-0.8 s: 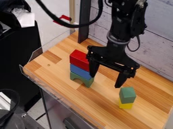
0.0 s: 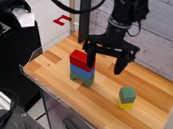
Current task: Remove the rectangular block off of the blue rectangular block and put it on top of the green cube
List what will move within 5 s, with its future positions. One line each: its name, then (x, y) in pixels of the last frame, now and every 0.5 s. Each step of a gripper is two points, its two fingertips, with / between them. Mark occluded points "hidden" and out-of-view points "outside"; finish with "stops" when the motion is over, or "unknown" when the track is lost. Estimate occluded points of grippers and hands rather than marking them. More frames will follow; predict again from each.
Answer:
red rectangular block: (82, 61) (82, 61) (82, 61) (82, 61) (82, 61) (82, 61) (82, 61) (83, 61) (89, 55) (108, 59) (121, 67)
black robot gripper: (90, 67)/(116, 74) (80, 65)/(105, 61) (81, 66)/(100, 56) (81, 69)/(95, 57) (79, 70)/(91, 57) (80, 68)/(91, 56) (80, 67)/(90, 57) (80, 67)/(89, 58) (85, 61)/(95, 52) (103, 65)/(114, 57) (114, 73)/(127, 65)

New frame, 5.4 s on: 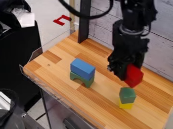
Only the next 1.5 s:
red rectangular block: (130, 74) (132, 79) (133, 84) (132, 85)
black robot gripper: (122, 80)/(137, 72) (124, 85)/(139, 78) (126, 90)/(141, 84) (124, 90)/(140, 84)

